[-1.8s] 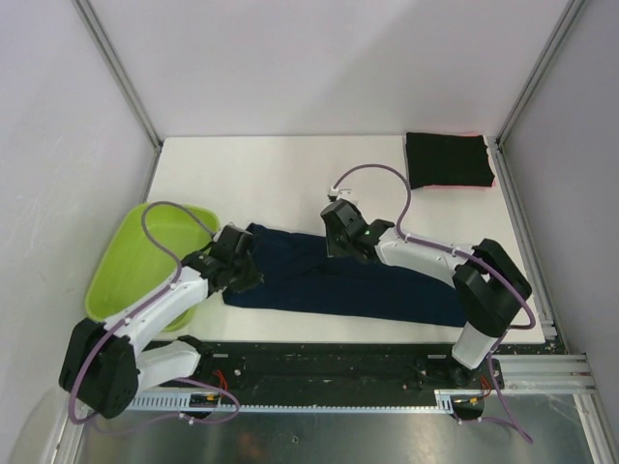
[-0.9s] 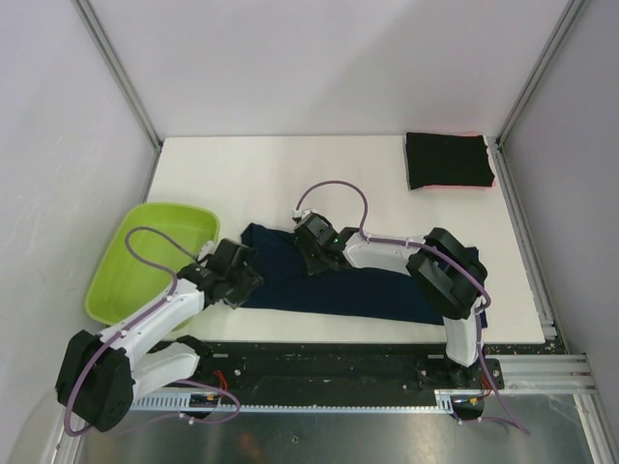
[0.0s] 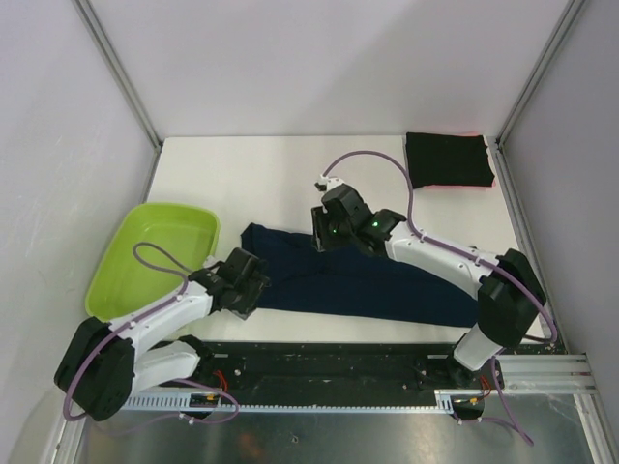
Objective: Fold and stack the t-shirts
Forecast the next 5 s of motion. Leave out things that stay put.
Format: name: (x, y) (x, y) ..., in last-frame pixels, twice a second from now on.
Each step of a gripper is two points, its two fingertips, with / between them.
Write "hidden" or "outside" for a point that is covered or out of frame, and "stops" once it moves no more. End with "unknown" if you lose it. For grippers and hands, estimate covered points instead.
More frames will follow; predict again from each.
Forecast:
navy blue t-shirt: (361, 279) (363, 276) (362, 267) (360, 248) (348, 233) (348, 233) (348, 233) (345, 234) (333, 238) (326, 241) (326, 241)
robot's left gripper: (254, 306)/(266, 285) (255, 294)/(268, 276) (254, 257)/(269, 244) (264, 197)/(278, 190) (267, 168)/(277, 164) (254, 163)/(272, 154) (251, 145)/(269, 136) (288, 179)/(304, 172) (288, 186)/(302, 180) (288, 176)/(302, 171) (286, 182)/(296, 178)
robot's right gripper: (314, 243)/(323, 240) (333, 238)/(342, 237) (354, 232)/(363, 232) (376, 224)/(385, 226) (379, 235)/(388, 236) (366, 269)/(378, 268) (368, 282)/(383, 280) (363, 284)/(378, 283) (328, 292)/(343, 292) (333, 289)/(349, 290) (372, 284)/(387, 288)

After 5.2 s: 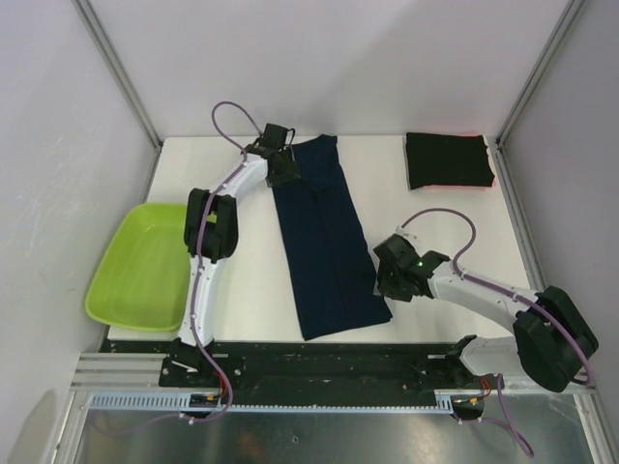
navy blue t-shirt: (326, 241) (324, 241) (324, 241) (324, 241) (324, 241) (324, 241) (323, 242) (321, 241) (318, 233) (318, 221) (317, 212)
robot's left gripper: (282, 184)/(296, 180) (274, 215)/(289, 210) (273, 295)/(285, 292) (290, 324)/(303, 321) (295, 331)/(307, 329) (299, 336)/(307, 334) (304, 334)/(304, 334) (298, 333)/(298, 333) (300, 304)/(300, 304) (300, 267)/(300, 267) (298, 224)/(298, 224)
robot's right gripper: (377, 293)/(391, 296) (383, 314)/(389, 316) (381, 318)/(391, 320) (382, 318)/(392, 320) (380, 319)/(389, 322) (381, 320)/(386, 321) (381, 322)/(381, 322) (373, 334)/(373, 334) (358, 295)/(358, 295) (349, 254)/(349, 254) (344, 220)/(344, 220)

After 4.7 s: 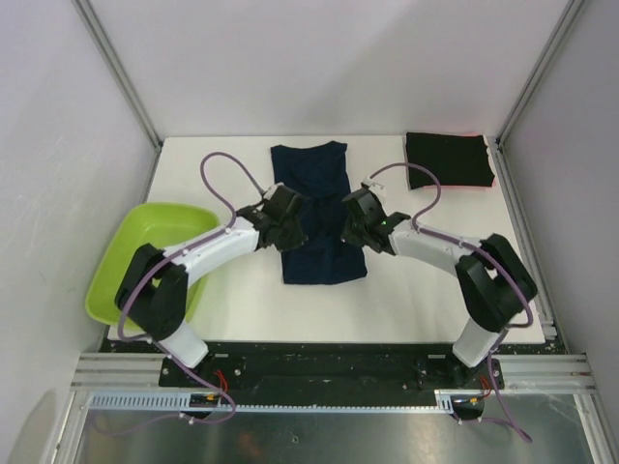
robot's left gripper: (300, 243)/(300, 243) (293, 216)/(293, 216) (287, 206)/(287, 206) (284, 208)/(284, 208) (276, 207)/(286, 202) (281, 201)/(284, 200) (303, 213)/(303, 213) (289, 199)/(289, 199) (286, 201)/(286, 201) (285, 200)/(285, 200) (292, 187)/(294, 186)
robot's right gripper: (346, 236)/(346, 236) (343, 209)/(343, 209) (346, 202)/(346, 202) (349, 201)/(349, 201) (348, 195)/(349, 196) (342, 185)/(348, 187) (332, 201)/(333, 202) (337, 195)/(338, 195) (341, 191)/(342, 191) (342, 182)/(344, 182) (353, 217)/(355, 218)

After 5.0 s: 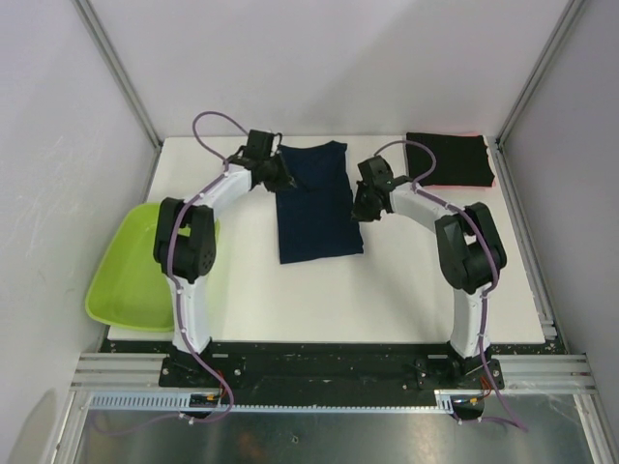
navy blue t-shirt: (316, 204) (316, 204) (315, 204) (315, 204) (315, 204) (315, 205) (315, 205) (315, 205) (315, 205) (314, 207) (305, 222)
robot's left gripper: (295, 187)/(296, 186) (329, 199)/(330, 199) (327, 200)/(331, 198) (303, 212)/(313, 208) (288, 256)/(294, 254) (276, 263)/(283, 260) (268, 268)/(278, 264) (271, 266)/(281, 260) (275, 264)/(282, 260) (282, 262)/(282, 262) (268, 282)/(268, 282)
robot's right gripper: (353, 219)/(354, 220) (353, 239)/(354, 239) (351, 247)/(352, 248) (356, 243)/(358, 243) (360, 251)/(361, 252) (365, 252)/(373, 254) (361, 254)/(369, 256) (360, 251)/(367, 254) (359, 249)/(366, 252) (360, 252)/(368, 255) (350, 270)/(358, 272)

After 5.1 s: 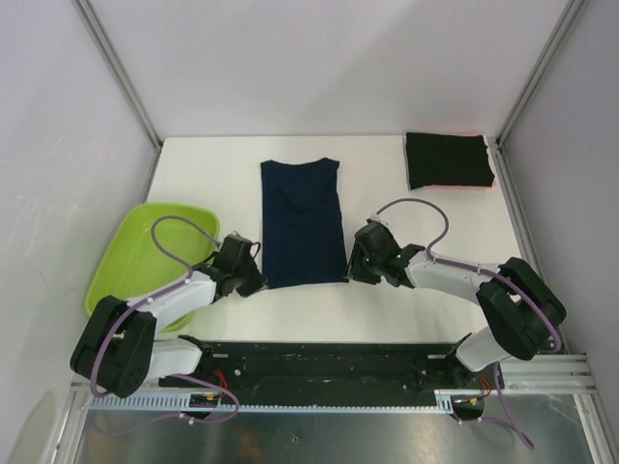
navy blue t-shirt: (303, 226) (303, 226) (303, 226) (303, 226) (303, 226) (302, 227) (301, 229) (312, 245) (317, 251) (319, 235) (320, 214)
robot's left gripper: (266, 285)/(266, 285) (265, 287)/(265, 287) (265, 287)/(265, 287) (265, 287)/(265, 287) (265, 287)/(265, 287) (265, 287)/(265, 287) (265, 289)/(265, 289) (270, 298)/(270, 298) (268, 297)/(268, 297) (271, 232)/(271, 232) (279, 184)/(279, 184)
robot's right gripper: (345, 274)/(353, 277) (348, 271)/(357, 274) (346, 273)/(355, 276) (345, 269)/(355, 272) (339, 273)/(348, 275) (341, 276)/(347, 277) (343, 277)/(343, 277) (354, 301)/(354, 301) (361, 301)/(361, 301) (364, 233)/(364, 233) (362, 185)/(362, 185)

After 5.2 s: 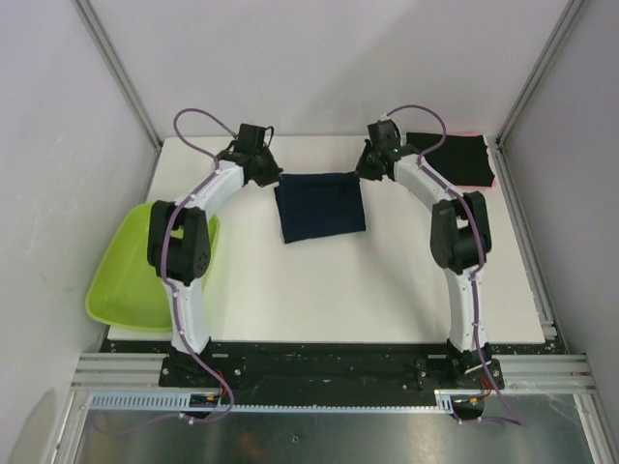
navy blue t-shirt: (321, 206) (318, 204) (312, 208) (322, 230) (324, 237) (316, 226) (309, 219) stops
robot's left gripper: (280, 178)/(280, 178) (276, 184)/(276, 184) (266, 197)/(266, 197) (288, 213)/(288, 213) (279, 207)/(279, 207) (271, 201)/(271, 201) (252, 181)/(263, 175) (282, 204)/(285, 203) (276, 189)/(282, 185) (276, 192)/(279, 190) (273, 182)/(284, 176)
robot's right gripper: (358, 175)/(358, 175) (352, 174)/(352, 174) (340, 183)/(340, 183) (370, 232)/(370, 232) (371, 212)/(371, 212) (357, 194)/(367, 199) (348, 186)/(354, 188) (332, 192)/(336, 193) (331, 183)/(336, 185) (337, 185)/(342, 187) (401, 163)/(407, 166)

